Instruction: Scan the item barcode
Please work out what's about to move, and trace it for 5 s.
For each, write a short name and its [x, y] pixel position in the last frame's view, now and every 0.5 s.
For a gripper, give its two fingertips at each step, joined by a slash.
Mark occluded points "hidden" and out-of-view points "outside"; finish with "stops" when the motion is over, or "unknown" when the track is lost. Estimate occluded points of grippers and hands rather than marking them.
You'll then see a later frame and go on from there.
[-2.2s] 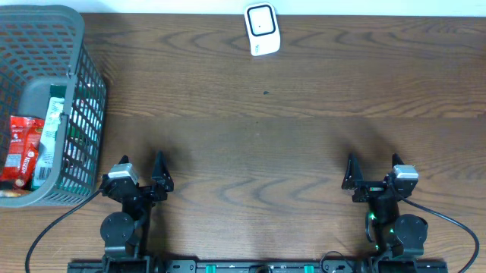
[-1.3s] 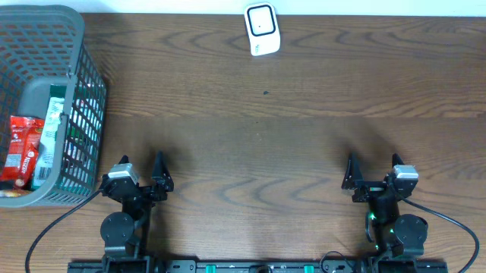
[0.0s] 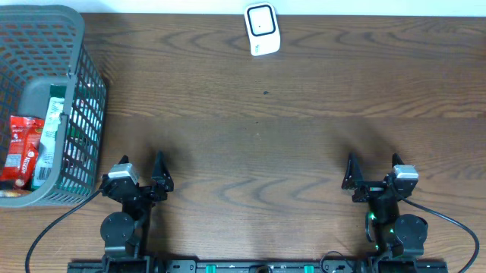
robot's left gripper: [128, 155]/[161, 152] [128, 155]/[161, 152] [128, 155]/[161, 152] [128, 155]/[161, 152] [128, 155]/[160, 152] [128, 156]/[162, 155] [118, 134]/[156, 133] [105, 125]/[154, 122] [59, 111]/[117, 103] [17, 115]/[74, 99] outside/[46, 92]

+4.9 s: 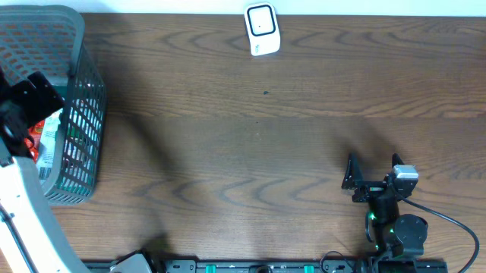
small jar with green lid: [74, 147] [76, 147] [78, 147] [79, 147] [80, 148] [81, 149] [81, 150] [81, 150] hidden [58, 97] [186, 107]
robot's left gripper: outside/[45, 88] [13, 129]/[55, 107] [34, 142]/[72, 123] [38, 143]/[74, 124] [56, 149]/[85, 132] [65, 151]/[89, 137] [69, 155]/[92, 140] [63, 146]/[83, 133] outside/[30, 91] [55, 85]/[86, 77] [182, 95]/[206, 96]

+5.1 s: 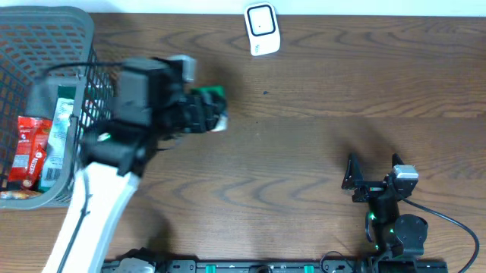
small jar with green lid: [211, 109] [249, 133] [266, 145] [268, 150] stops
robot's left gripper: [198, 100]/[223, 101] [241, 126]/[264, 129] [257, 141]/[280, 144] [259, 146]/[281, 149] [253, 146]/[285, 151] [256, 132]/[290, 138] [164, 59]/[207, 50] outside/[18, 70] outside/[24, 109] [14, 148]/[40, 116] [14, 146]/[40, 115]

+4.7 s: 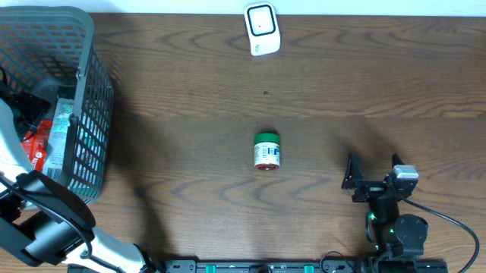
red coffee stick sachet: [34, 167] [34, 167] [34, 167] hidden hidden hidden hidden [70, 92] [105, 87] [147, 83] [216, 97]
robot's left gripper: [15, 147]/[41, 116] [18, 152]/[44, 121] [32, 165]/[57, 136] [30, 166]/[52, 142] [42, 155]/[44, 152] [28, 143]/[28, 142] outside [47, 87]/[48, 86] [105, 82]/[106, 81] [149, 70]/[150, 70] [217, 91]/[218, 91]

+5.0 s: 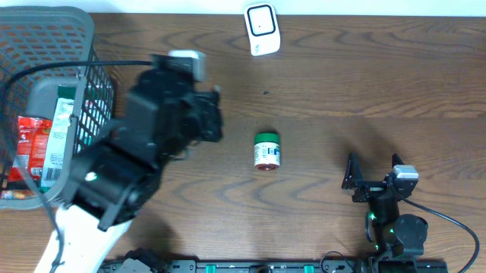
red coffee stick sachet: [216, 97] hidden hidden hidden hidden hidden [235, 102] [261, 107] [300, 121] [321, 134] [316, 142]
robot's left gripper: [217, 91]/[218, 91] [261, 118]/[263, 118] [241, 129]/[242, 129] [226, 128]/[227, 128] [233, 126]/[234, 126] [220, 109]/[221, 109] [220, 91]/[221, 91] [254, 87]/[255, 87] [303, 100]/[303, 101] [317, 123]/[318, 123] [299, 115]/[318, 118]

